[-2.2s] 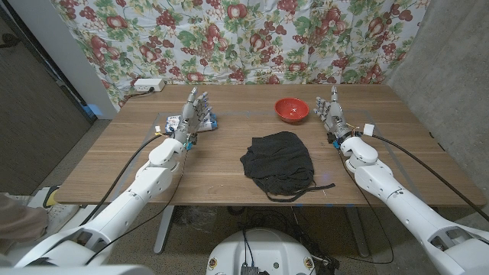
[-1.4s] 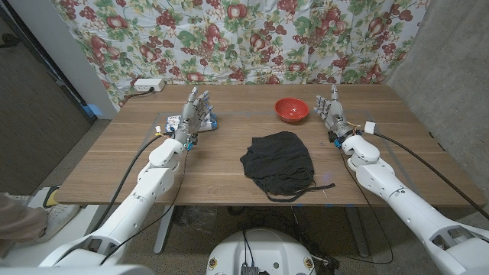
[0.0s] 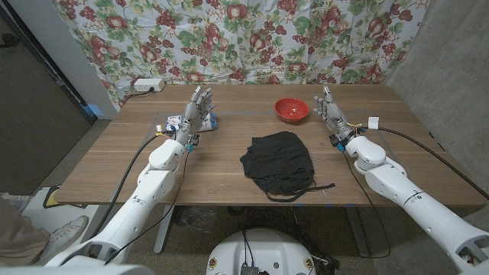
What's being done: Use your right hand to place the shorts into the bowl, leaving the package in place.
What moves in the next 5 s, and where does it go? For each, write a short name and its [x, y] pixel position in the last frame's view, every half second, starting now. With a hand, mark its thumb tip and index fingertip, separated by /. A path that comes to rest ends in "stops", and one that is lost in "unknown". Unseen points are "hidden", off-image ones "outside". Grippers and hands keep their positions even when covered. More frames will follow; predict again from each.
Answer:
right robot hand: [325, 87]/[315, 97] [319, 90]/[312, 100] [312, 93]/[308, 101] [306, 96]/[305, 103] [299, 100]/[302, 105] [294, 104]/[300, 105] [289, 108]/[297, 104] [285, 113]/[295, 104] [283, 122]/[293, 107] [281, 130]/[291, 109] [278, 137]/[289, 112]

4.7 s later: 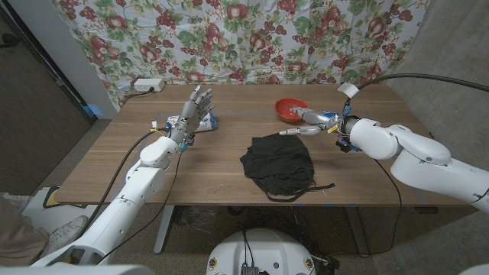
right robot hand: [280, 133]/[290, 110] [277, 139]/[287, 114] [277, 142]/[286, 114] [276, 144]/[285, 115] [276, 147]/[284, 115] [274, 147]/[282, 115] [273, 147]/[280, 117] [272, 149]/[280, 118] [270, 152]/[277, 122] [269, 155]/[275, 125] [267, 159]/[272, 128]

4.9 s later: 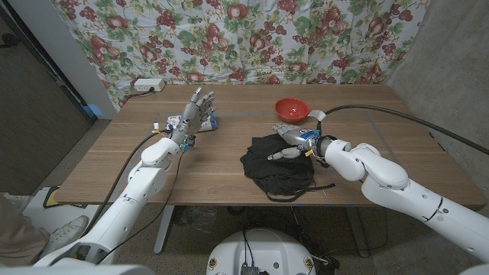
right robot hand: [267, 158]/[272, 128] [267, 161]/[270, 130] [267, 163]/[269, 132] [266, 166]/[266, 135] [266, 168]/[264, 137] [266, 170]/[263, 138] [266, 170]/[263, 141] [267, 169]/[264, 142] [269, 167]/[264, 143] [270, 165]/[265, 143] [272, 162]/[266, 142]

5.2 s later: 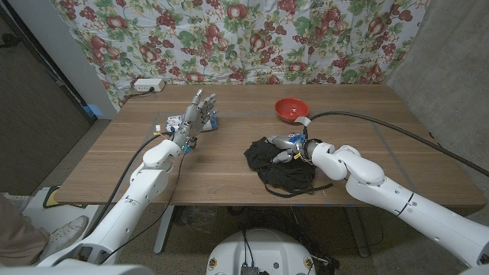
black drawstring shorts: [281, 164] [283, 166] [284, 166] [285, 164] [287, 158] [290, 151] [294, 143] [297, 135] [300, 127] [303, 120] [305, 113]
right robot hand: [273, 161]/[266, 141] [274, 161]/[267, 142] [275, 158]/[269, 141] [276, 154]/[271, 137] [279, 149]/[274, 131] [282, 141]/[277, 123] [285, 133]/[281, 115] [289, 125]/[284, 106] [292, 116]/[287, 97] [294, 109]/[290, 90] [296, 103]/[292, 84]

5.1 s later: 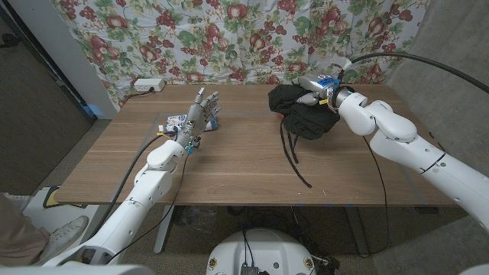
black drawstring shorts: [305, 112] [304, 105] [305, 99] [306, 94] [304, 90] [302, 89] [299, 89] [296, 89] [295, 91] [294, 94] [294, 97]
right robot hand: [296, 102]/[293, 82] [296, 95]/[292, 76] [297, 89]/[293, 71] [298, 84]/[295, 66] [297, 81]/[294, 64] [295, 79]/[292, 63] [293, 79]/[290, 64] [291, 79]/[288, 64] [291, 81]/[288, 67] [291, 84]/[288, 70] [290, 87]/[287, 73]

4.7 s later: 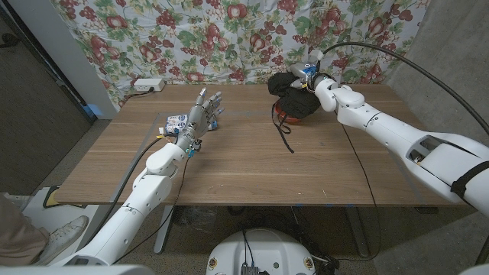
right robot hand: [290, 86]/[287, 71] [290, 89]/[287, 74] [289, 91]/[286, 77] [288, 93]/[285, 79] [288, 95]/[285, 81] [287, 95]/[285, 81] [285, 95]/[284, 80] [283, 96]/[285, 80] [281, 97]/[285, 79] stops

